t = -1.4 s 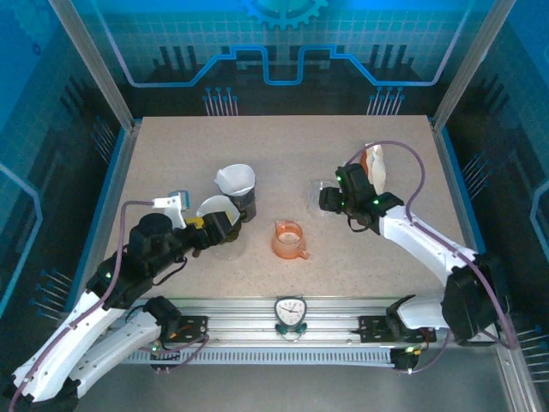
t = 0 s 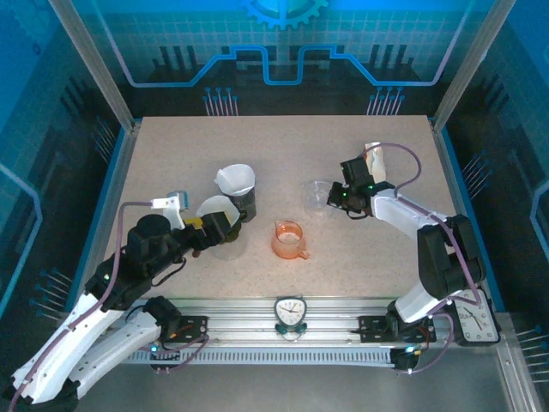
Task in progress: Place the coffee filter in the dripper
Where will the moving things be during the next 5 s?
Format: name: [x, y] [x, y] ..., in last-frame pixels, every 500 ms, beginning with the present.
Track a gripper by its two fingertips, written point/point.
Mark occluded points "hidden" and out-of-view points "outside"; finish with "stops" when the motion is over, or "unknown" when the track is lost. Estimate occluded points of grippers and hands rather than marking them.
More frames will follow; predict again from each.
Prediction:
clear glass dripper: [320, 198] [324, 199] [303, 215] [291, 223] stops
robot's right gripper: [334, 198]/[335, 199] [339, 198]/[340, 199] [320, 211]/[321, 212] [307, 219]/[308, 219] [305, 218]/[306, 218] [298, 217]/[314, 218] [316, 195]/[335, 196] [349, 173]/[362, 175] [369, 165]/[378, 168] [369, 164]/[376, 166] [370, 164]/[373, 165]

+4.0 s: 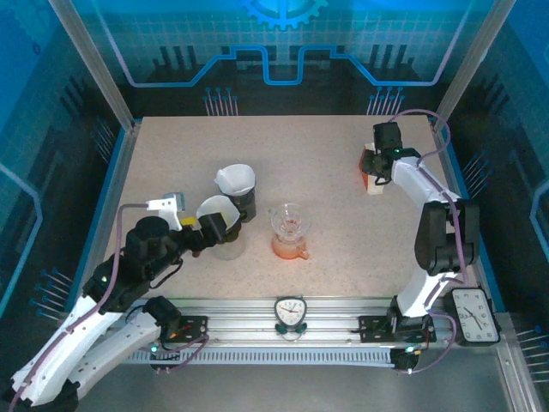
white paper coffee filter: [375, 170] [375, 170] [374, 170] [373, 173] [374, 185] [350, 196] [323, 206] [308, 216] [301, 218] [296, 220] [293, 222]
robot's right gripper: [369, 165]/[378, 168] [369, 164]/[376, 166] [370, 164]/[373, 165] [372, 164]/[373, 164] [379, 178]/[379, 178] [352, 195]/[352, 196] [323, 203]/[324, 202] [303, 208]/[304, 207] [293, 214]/[293, 214] [288, 216]/[289, 216] [286, 221]/[287, 220]

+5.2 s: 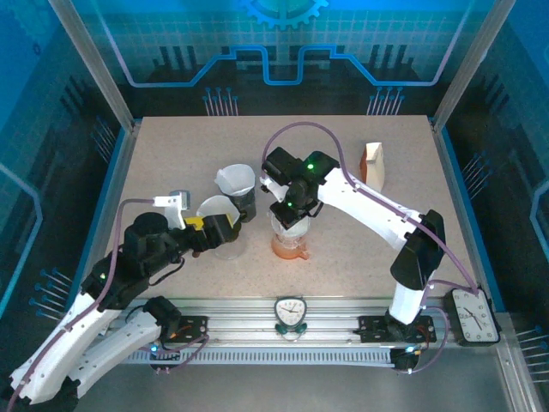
robot's left gripper: [206, 218]/[231, 216] [209, 219]/[234, 217] [226, 213]/[246, 212] [254, 218]/[272, 220] [253, 217]/[272, 219] [255, 218]/[274, 220] [262, 222]/[277, 222] [267, 226]/[279, 227] stops
robot's right gripper: [286, 221]/[286, 221] [281, 224]/[290, 217] [286, 222]/[302, 212] [299, 204]/[314, 197] [297, 206]/[303, 202] [299, 205]/[300, 205] [304, 207]/[304, 207] [303, 208]/[304, 208] [299, 208]/[311, 203] [293, 217]/[311, 209] [291, 221]/[310, 213]

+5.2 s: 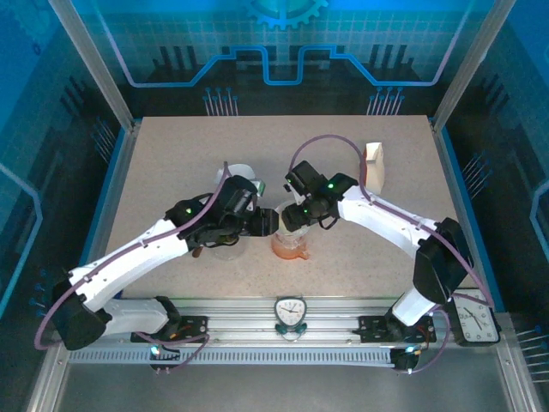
robot's left gripper: [262, 222]/[276, 222] [262, 223]/[277, 223] [265, 221]/[278, 221] [266, 218]/[277, 218] [270, 216]/[274, 216] [269, 215]/[275, 215] [269, 215]/[276, 215] [271, 215]/[274, 215] [271, 215]/[274, 215] [268, 216]/[276, 216] [261, 211]/[279, 211]
robot's right gripper: [291, 222]/[309, 215] [292, 226]/[310, 218] [292, 225]/[310, 217] [292, 225]/[310, 217] [292, 225]/[309, 217] [291, 225]/[309, 217] [291, 225]/[309, 217] [291, 225]/[309, 217] [294, 215]/[314, 207] [308, 203]/[330, 198] [311, 202]/[333, 196]

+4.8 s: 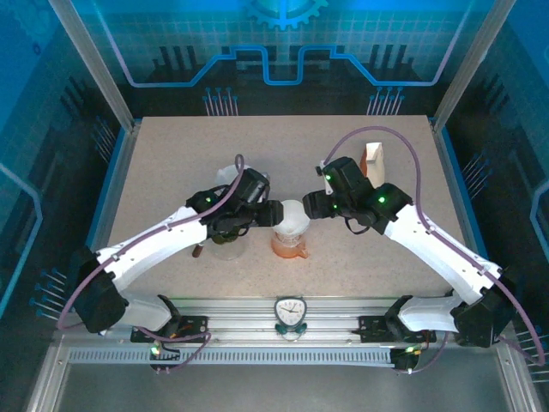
dark green dripper with paper liner: [220, 219] [220, 219] [220, 219] [220, 219] [220, 219] [223, 220] [234, 224] [241, 227] stops
glass server with wooden handle: [224, 242] [224, 242] [224, 242] [224, 242] [224, 242] [226, 244] [235, 248] [240, 250] stops
robot's left gripper: [263, 213]/[279, 213] [231, 191]/[257, 187] [165, 199]/[177, 188] [189, 231]/[190, 229] [201, 232]/[202, 231] [211, 231]/[212, 231] [224, 234]/[224, 233] [219, 235]/[222, 231] [192, 234]/[206, 214] [157, 197]/[182, 179] [166, 186]/[196, 182]
robot's right gripper: [310, 203]/[332, 197] [314, 201]/[337, 196] [317, 203]/[339, 198] [321, 200]/[343, 196] [320, 202]/[342, 198] [320, 202]/[341, 199] [318, 202]/[340, 199] [318, 202]/[340, 199] [308, 205]/[329, 199] [314, 198]/[346, 190] [317, 198]/[349, 191]

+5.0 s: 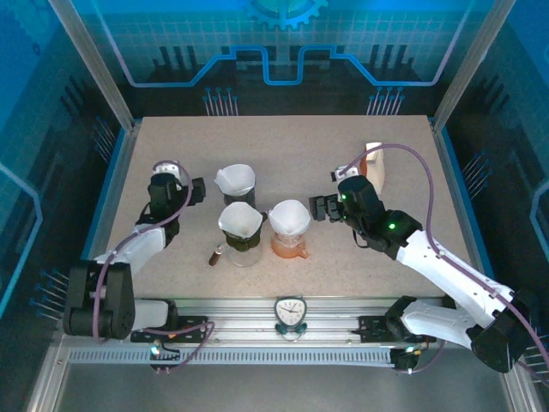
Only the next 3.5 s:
robot's left gripper: [166, 185]/[196, 181] [173, 198]/[202, 195] [172, 192]/[201, 189] stops
robot's right gripper: [317, 198]/[349, 191] [320, 199]/[353, 192] [344, 191]/[377, 190] [350, 195]/[381, 192] [358, 191]/[388, 188] stops

